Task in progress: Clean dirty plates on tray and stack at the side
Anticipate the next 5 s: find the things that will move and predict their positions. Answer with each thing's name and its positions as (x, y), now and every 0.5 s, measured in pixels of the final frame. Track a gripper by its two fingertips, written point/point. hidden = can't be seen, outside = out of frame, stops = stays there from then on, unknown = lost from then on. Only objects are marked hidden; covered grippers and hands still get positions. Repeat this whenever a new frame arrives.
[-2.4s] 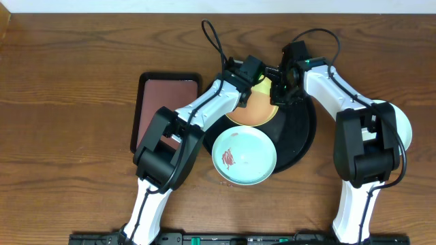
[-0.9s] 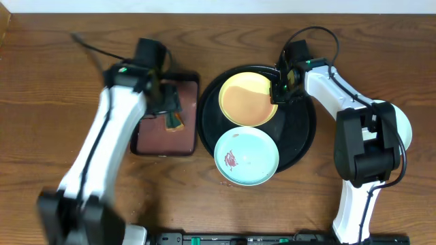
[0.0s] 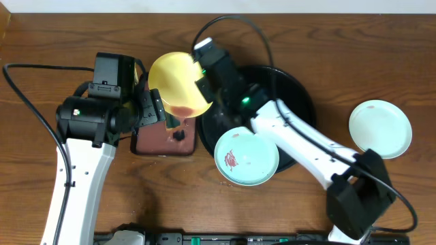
yellow plate: (180, 85) (174, 84) (180, 81) (186, 79) (191, 77) (195, 81) (224, 74) (320, 76) (376, 111) (381, 129) (381, 129)
robot's left gripper: (124, 114)/(156, 106) (124, 114)/(156, 106) (124, 114)/(156, 106) (123, 114)/(157, 106) (123, 114)/(157, 106) (128, 109)/(157, 101) (141, 123)/(167, 116) (139, 123)/(171, 115) stops
robot's right gripper: (208, 69)/(208, 69) (197, 68)/(197, 68) (195, 63)/(195, 63) (195, 61)/(195, 61) (221, 61)/(221, 61) (220, 65)/(220, 65) (250, 66)/(250, 66) (374, 77)/(374, 77) (412, 142)/(412, 142) (378, 109)/(389, 122) (283, 134)/(296, 134)

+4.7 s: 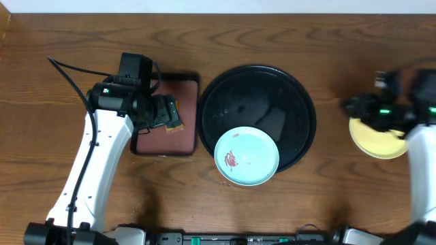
pale green plate: (247, 156) (247, 156) (248, 140) (260, 122) stops
green and yellow sponge: (172, 116) (172, 116) (172, 116) (172, 116) (172, 117) (173, 121) (172, 122) (173, 123) (173, 124) (173, 127) (176, 102)
robot's left gripper: (139, 123)/(171, 115) (139, 123)/(171, 114) (139, 123)/(171, 114) (139, 122)/(171, 114) (150, 117)/(172, 111) (171, 125)/(173, 124) (162, 115)/(174, 112) (169, 116)/(170, 115) (161, 118)/(174, 115) (171, 128)/(172, 128) (174, 98)/(176, 97)
robot's right gripper: (334, 105)/(348, 112) (273, 147)/(282, 145) (277, 122)/(277, 122) (284, 115)/(293, 117) (277, 105)/(286, 105) (274, 110)/(282, 110) (274, 111)/(282, 111) (274, 112)/(282, 112) (274, 112)/(282, 112) (276, 112)/(286, 112) (283, 112)/(292, 112)

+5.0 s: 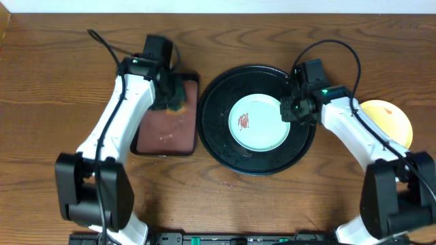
green and yellow sponge: (176, 102) (220, 108) (257, 118) (244, 118) (253, 117) (246, 121) (242, 119) (246, 114) (239, 123) (218, 113) (178, 110)
robot's left gripper: (174, 98)/(176, 97) (224, 95)/(226, 95) (260, 115)/(262, 115) (238, 113)/(239, 113) (247, 111)/(248, 111) (258, 131)/(259, 130) (233, 115)/(234, 114) (255, 104)/(256, 104) (249, 120)/(250, 120) (213, 111)/(215, 111) (168, 101)/(170, 101)
robot's right gripper: (283, 112)/(292, 112) (286, 120)/(286, 120) (286, 120)/(286, 120) (286, 120)/(286, 120) (286, 120)/(286, 120) (286, 121)/(286, 121) (285, 121)/(285, 121) (285, 121)/(285, 121) (285, 121)/(285, 121) (281, 122)/(281, 122) (281, 122)/(281, 122)

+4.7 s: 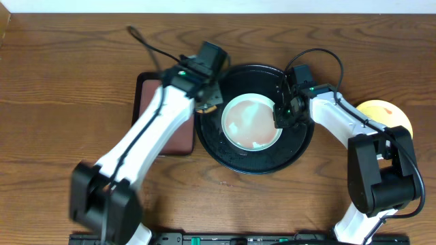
pale green plate: (252, 122) (252, 122) (252, 122) (231, 107) (170, 86) (160, 87) (165, 78) (168, 78) (171, 81) (215, 82) (271, 87)
green and yellow sponge: (206, 103) (163, 116) (163, 133) stops
robot's left gripper: (199, 97)/(200, 96) (157, 114)/(159, 114) (144, 119)/(164, 116) (119, 127)/(153, 120) (113, 135)/(148, 128) stops
robot's right gripper: (281, 122)/(281, 122) (281, 122)/(281, 122) (280, 121)/(280, 121) (262, 84)/(262, 84) (194, 69)/(194, 69) (176, 71)/(176, 71) (182, 67)/(182, 67) (183, 66)/(183, 66) (188, 70)/(188, 70) (229, 69)/(229, 69) (307, 75)/(307, 75)

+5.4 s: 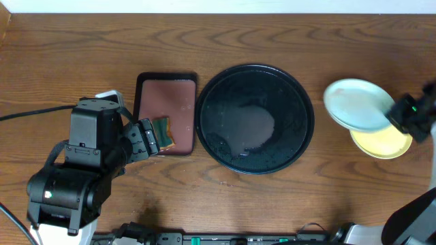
pale green plate: (360, 105) (381, 131) stops
robot's left gripper: (114, 135)/(149, 127) (114, 135)/(149, 127) (114, 135)/(149, 127) (114, 135)/(149, 127) (114, 135)/(149, 127) (114, 135)/(149, 127) (114, 135)/(149, 128) (114, 135)/(149, 128) (111, 132)/(147, 124) (108, 105)/(140, 97) (104, 138)/(134, 130)
robot's right gripper: (392, 120)/(392, 120) (401, 139)/(411, 156) (337, 97)/(354, 100) (282, 125)/(311, 115) (311, 128)/(352, 112) (326, 142)/(369, 135) (310, 143)/(348, 135) stops

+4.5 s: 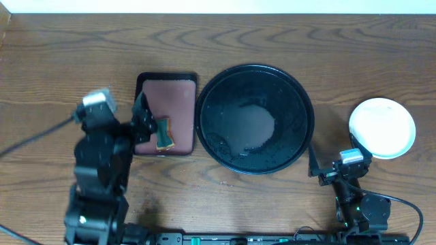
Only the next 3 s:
robot's left gripper: (108, 105)/(140, 97) (104, 138)/(134, 130) (116, 143)/(143, 135) stops

